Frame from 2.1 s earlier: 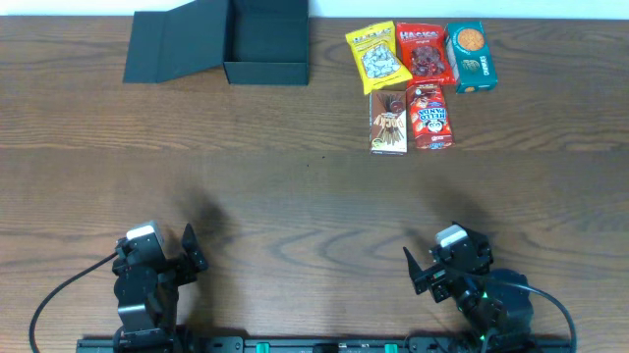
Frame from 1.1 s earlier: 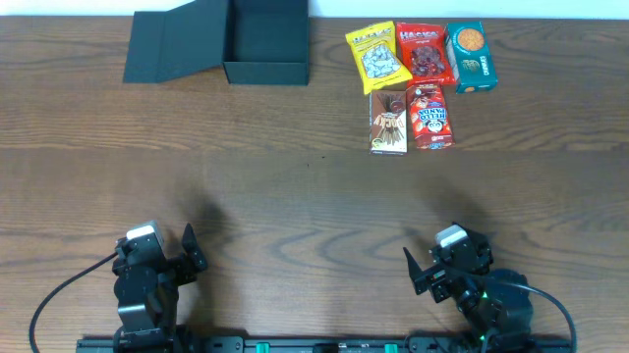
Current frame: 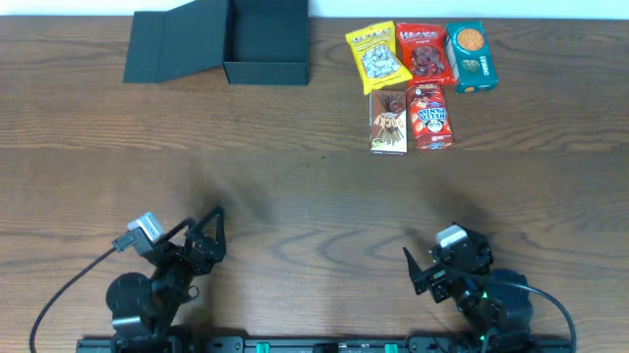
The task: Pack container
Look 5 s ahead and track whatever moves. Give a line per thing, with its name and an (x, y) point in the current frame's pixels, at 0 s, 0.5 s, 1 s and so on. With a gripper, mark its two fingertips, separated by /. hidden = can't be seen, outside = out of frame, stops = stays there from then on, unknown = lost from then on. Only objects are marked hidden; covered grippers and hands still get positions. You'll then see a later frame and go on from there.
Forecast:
dark box with hinged lid: (224, 42) (224, 42) (224, 42) (224, 42) (224, 42) (230, 42) (246, 41) (265, 108) (287, 155) (295, 160) (296, 160)
robot's left gripper: (194, 218)/(220, 208) (206, 217)/(225, 196) (219, 127)/(237, 93) (241, 81)/(253, 40) (249, 85)/(257, 45) (253, 73)/(254, 64) (256, 87)/(256, 86) (222, 114)/(223, 114) (240, 175)/(241, 175) (247, 185)/(251, 185) (234, 177)/(276, 174)

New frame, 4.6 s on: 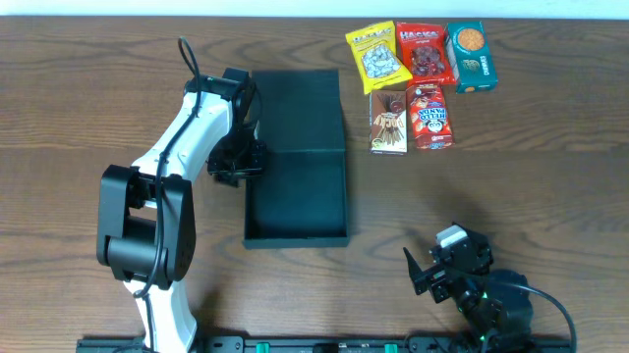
robot's left gripper: (238, 186)/(263, 184) (236, 171)/(277, 169) (237, 151)/(266, 155) (240, 157)/(269, 157) (245, 165)/(267, 161) (247, 169)/(267, 164) (240, 169)/(269, 161) (223, 124)/(271, 116) (222, 119)/(270, 111) stops
robot's right gripper: (405, 249)/(450, 225) (405, 249)/(450, 225) (405, 249)/(450, 225) (405, 249)/(450, 225) (405, 249)/(450, 225) (405, 249)/(450, 225) (405, 249)/(450, 225) (386, 240)/(429, 200) outside/(410, 271) (410, 183)/(436, 161) (450, 71)/(495, 73)

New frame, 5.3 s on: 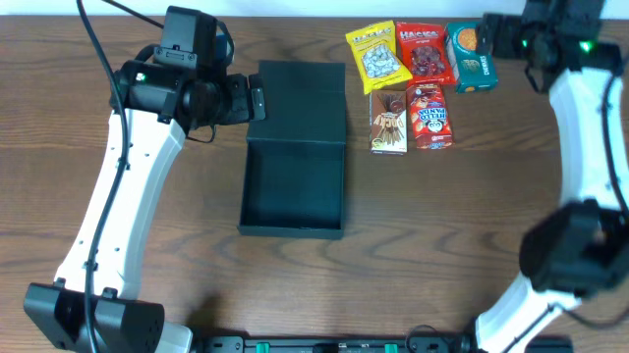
teal cookie box: (471, 57) (471, 57) (471, 57) (470, 57) (464, 49) (454, 35) (444, 22) (334, 80) (331, 76) (320, 146) (311, 176)
robot's left gripper: (216, 110)/(265, 102) (210, 102)/(260, 94) (207, 101)/(257, 94) (206, 102)/(256, 94) (204, 102)/(255, 95) (201, 106)/(251, 98) (151, 126)/(202, 111) (87, 148)/(138, 120) (89, 151)/(140, 123) (99, 149)/(149, 121) (102, 151)/(151, 123)
robot's right gripper: (475, 26)/(525, 29) (456, 34)/(500, 34) (449, 54)/(491, 53) (450, 62)/(492, 62) (454, 65)/(485, 65) (463, 43)/(496, 42) (412, 28)/(445, 22) (312, 94)/(339, 80) (323, 84)/(355, 67) (307, 165)/(335, 158) (291, 187)/(320, 190)

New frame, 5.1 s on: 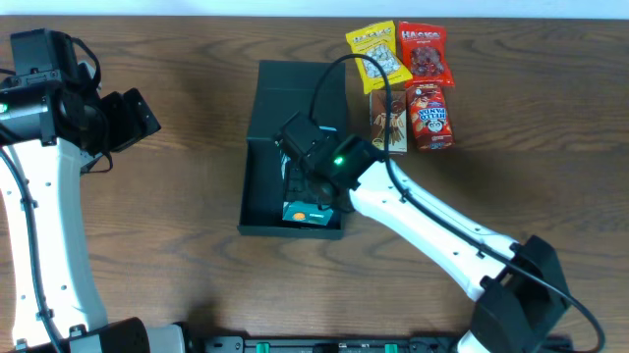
teal cookie box: (310, 178) (314, 182) (318, 184) (318, 188) stops
red Hacks candy bag: (425, 54) (425, 54) (425, 54) (425, 54) (425, 54) (425, 54) (425, 54) (424, 54) (421, 54) (407, 48) (396, 27)
yellow candy bag: (378, 57) (378, 57) (378, 57) (378, 57) (378, 57) (378, 57) (378, 57) (378, 57) (374, 55) (363, 51) (362, 49)
robot's right gripper: (291, 187)/(320, 190) (297, 192)/(329, 196) (287, 191)/(334, 193) (271, 175)/(298, 168) (275, 184)/(302, 176) (296, 59)/(331, 48) (444, 27)/(471, 37) (429, 52)/(451, 67) (426, 66)/(436, 73) (423, 58)/(423, 58) (403, 27)/(403, 27)

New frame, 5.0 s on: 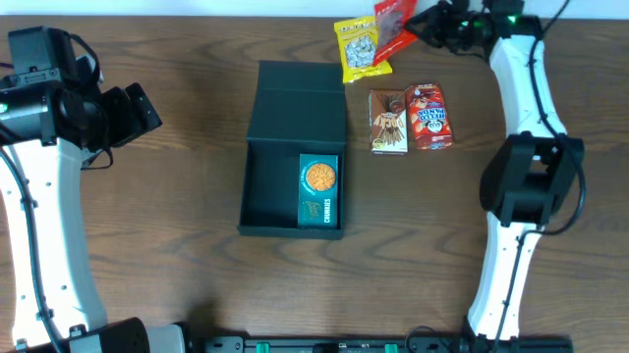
red Hacks candy bag: (395, 25) (403, 42) (378, 79) (278, 164) (270, 187) (268, 192) (272, 196) (273, 197) (275, 195) (276, 191) (277, 188)
robot's left gripper: (105, 142)/(154, 115) (101, 138)/(151, 112) (94, 125)/(145, 102) (104, 121)/(154, 97) (111, 123)/(159, 99) (116, 122)/(163, 98) stops
robot's right gripper: (400, 28)/(400, 28) (420, 14)/(420, 14) (354, 104)/(354, 104) (280, 158)/(280, 158) (276, 186)/(276, 186) (285, 194)/(285, 194) (272, 198)/(314, 207) (291, 200)/(291, 200) (289, 225)/(289, 225) (292, 211)/(292, 211) (283, 202)/(283, 202)

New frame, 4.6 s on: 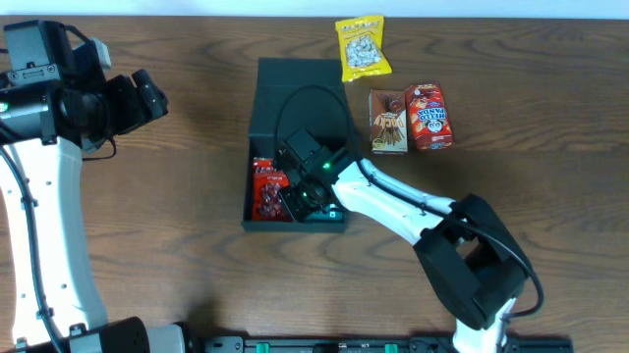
yellow candy bag: (363, 48) (363, 47) (363, 47) (363, 47) (363, 47) (363, 47) (363, 47) (363, 47) (361, 46) (362, 42) (363, 30)
robot's right gripper: (291, 205)/(291, 205) (278, 192)/(278, 192) (276, 193)/(276, 193) (277, 199)/(277, 199) (325, 56)/(325, 56) (372, 64)/(395, 72) (374, 57)/(396, 67) (371, 57)/(391, 67) (376, 65)/(380, 67) (373, 47)/(373, 47) (374, 12)/(374, 12)

